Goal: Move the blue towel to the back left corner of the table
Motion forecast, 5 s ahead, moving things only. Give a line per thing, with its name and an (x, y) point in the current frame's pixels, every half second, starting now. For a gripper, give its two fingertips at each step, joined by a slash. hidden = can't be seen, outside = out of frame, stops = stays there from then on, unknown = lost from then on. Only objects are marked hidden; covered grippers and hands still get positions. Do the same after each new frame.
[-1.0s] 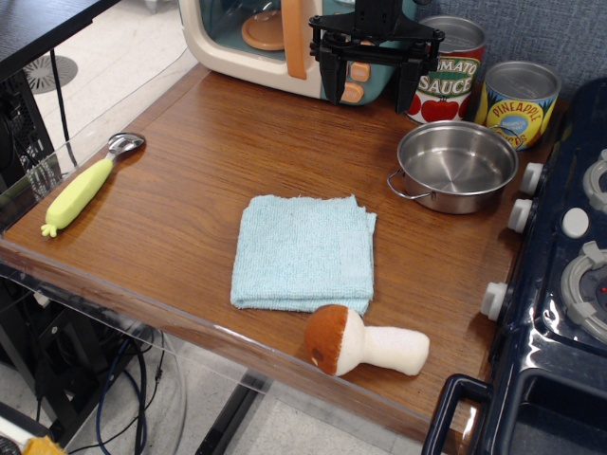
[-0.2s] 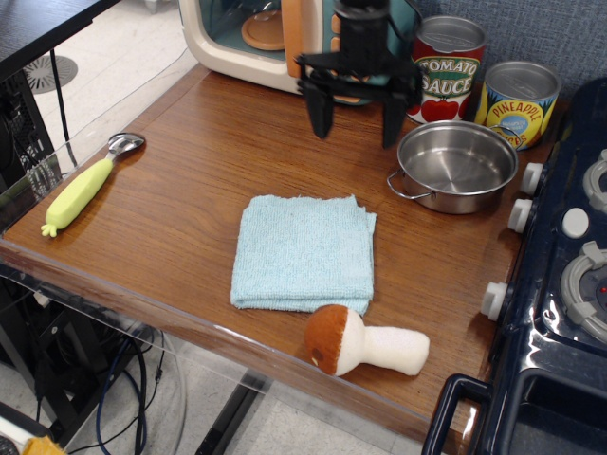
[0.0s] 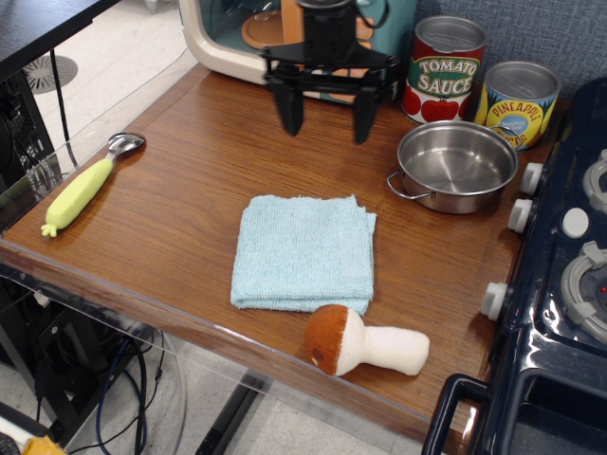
light blue folded towel: (304, 254) (304, 254) (304, 254) (310, 234) (317, 193) (295, 151) (252, 128) (246, 128) (229, 136) stops
black robot gripper: (292, 136)/(359, 144) (259, 206)/(327, 224) (251, 251)/(319, 277) (263, 238)/(326, 258) (273, 199)/(334, 214) (255, 159)/(314, 168) (215, 137)/(272, 140) (208, 138)/(266, 140) (187, 141)/(247, 142) (177, 122)/(239, 120) (171, 111)/(234, 106)

